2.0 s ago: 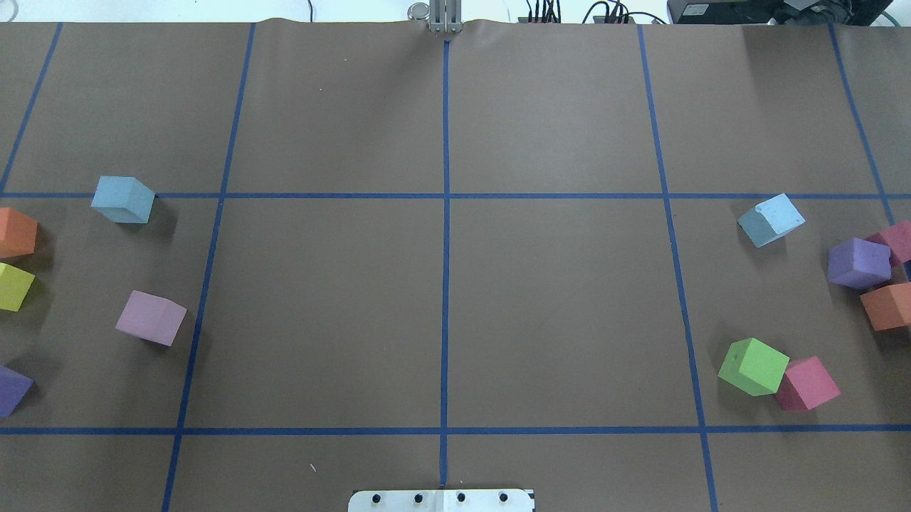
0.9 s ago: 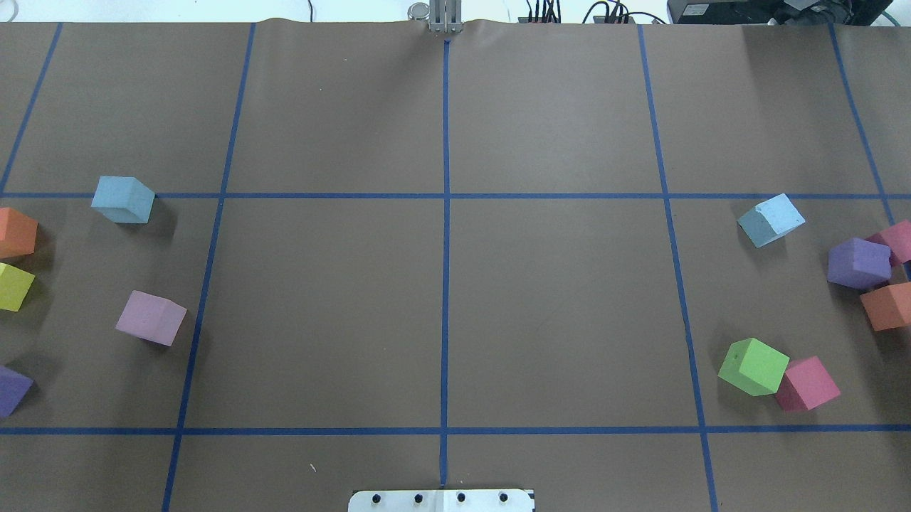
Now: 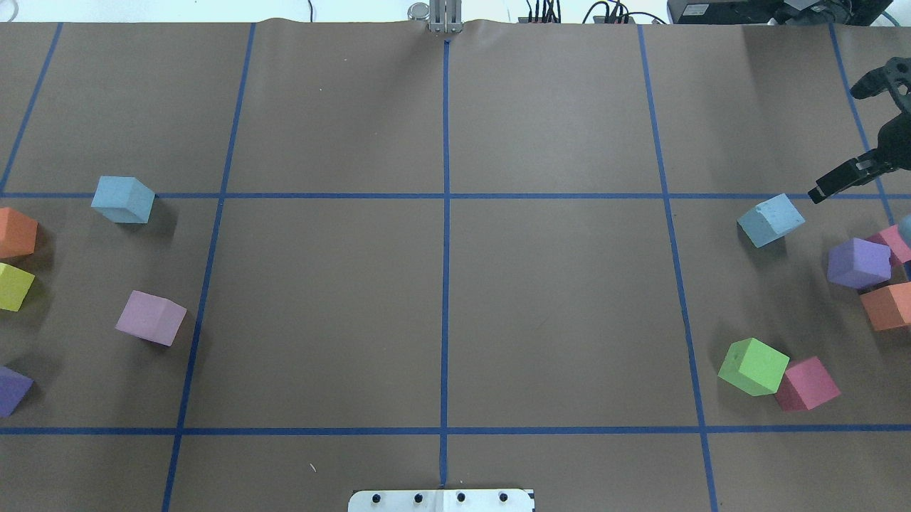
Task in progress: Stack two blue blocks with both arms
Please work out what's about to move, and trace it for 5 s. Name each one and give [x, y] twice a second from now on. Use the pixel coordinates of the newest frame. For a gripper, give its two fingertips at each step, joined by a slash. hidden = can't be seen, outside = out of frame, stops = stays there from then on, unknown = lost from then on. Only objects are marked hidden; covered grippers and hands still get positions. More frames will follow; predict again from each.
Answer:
light blue block: [772, 220] [772, 220] [772, 220] [767, 220] [758, 219] [685, 200] [592, 208] [535, 235] [478, 262] [442, 279] [443, 279]
robot's right gripper: [814, 198]/[858, 180] [770, 207]/[814, 193] [758, 221]/[801, 206] [750, 237]/[792, 221] [743, 235]/[771, 223] [680, 208]/[708, 199] [542, 220]/[574, 218] [438, 257]/[472, 260] [425, 287]/[457, 290] stops

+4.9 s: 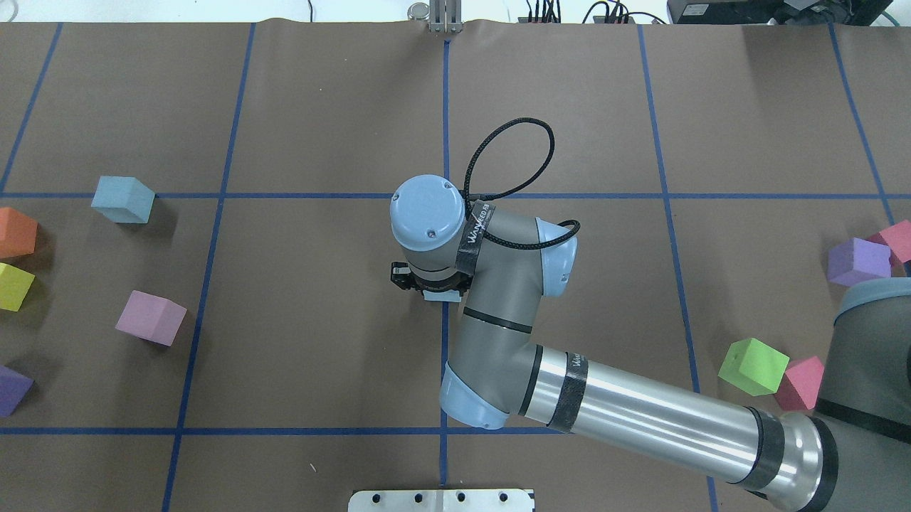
light blue block: [122, 199] [122, 199] [122, 199] [122, 199] [122, 199] [122, 199] [122, 199] [122, 199] [122, 199] [122, 199] [143, 202]
robot's left gripper: outside outside outside outside outside [5, 132]/[58, 147] [38, 173]/[90, 185] [66, 189]/[117, 194] [86, 191]/[136, 196] [102, 198]/[151, 204] [114, 205]/[155, 212]
robot's right gripper: [427, 291]/[461, 291] [404, 267]/[460, 270] [449, 173]/[514, 181] [624, 107]/[688, 109] [853, 130]/outside outside outside stops

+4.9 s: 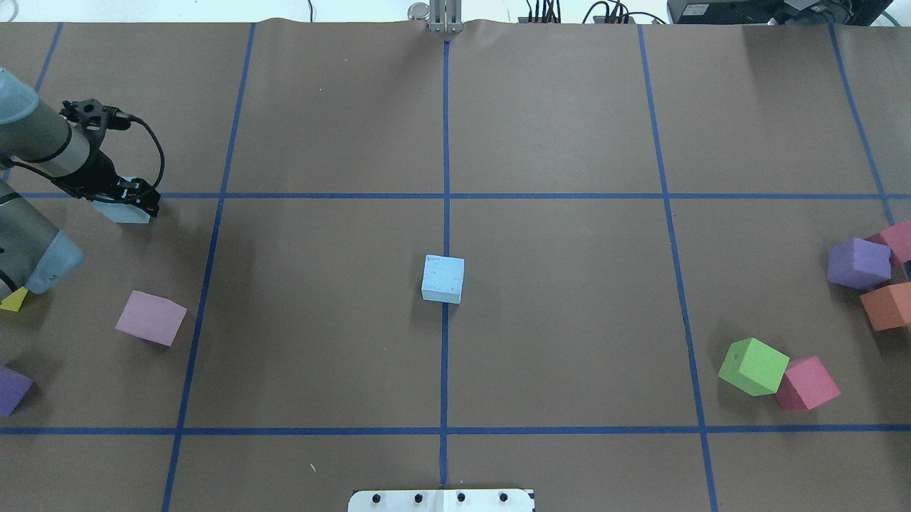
light blue block: [122, 199] [195, 210] [267, 221] [347, 235] [410, 247] [427, 250] [434, 255] [436, 257] [437, 265] stops
robot's left gripper: [110, 204]/[155, 211] [130, 200]/[160, 206] [191, 199]/[223, 202] [343, 249]/[377, 248] [397, 251]/[432, 249] [413, 256]/[448, 257] [419, 259]/[452, 263] [418, 263]/[452, 268] [421, 271]/[454, 277] stops

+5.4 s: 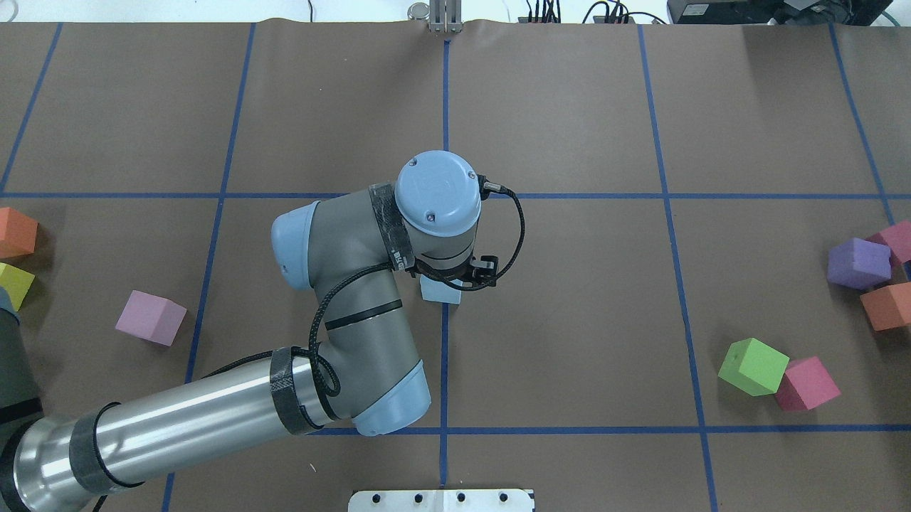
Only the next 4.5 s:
robot's left gripper: [417, 270]/[471, 281] [401, 239]/[460, 247] [253, 193]/[315, 208] [12, 161]/[71, 182] outside outside outside outside outside outside

